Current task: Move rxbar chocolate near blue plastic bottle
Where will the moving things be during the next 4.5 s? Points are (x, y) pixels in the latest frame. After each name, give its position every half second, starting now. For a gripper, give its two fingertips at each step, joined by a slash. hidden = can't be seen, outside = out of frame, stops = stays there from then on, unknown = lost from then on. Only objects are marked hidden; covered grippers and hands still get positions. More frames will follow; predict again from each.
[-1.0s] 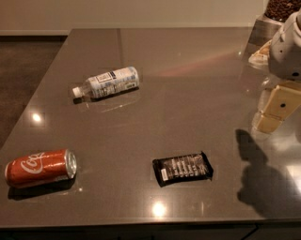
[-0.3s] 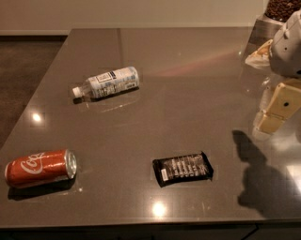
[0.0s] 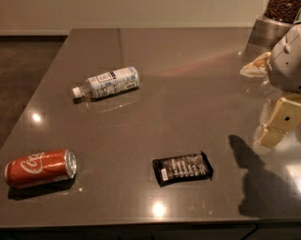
black chocolate rxbar: (183, 169) (183, 169) (183, 169) (183, 169) (183, 169) (184, 171) (185, 177) (181, 172) stops
robot gripper: (241, 72)/(259, 150) (222, 95)/(244, 178) (198, 117)/(222, 199) (188, 125)/(211, 207) (180, 137)/(198, 206) (175, 149)/(188, 199) (175, 162)/(182, 187) (172, 153)/(176, 163) (154, 132)/(158, 137) (141, 124)/(144, 128)

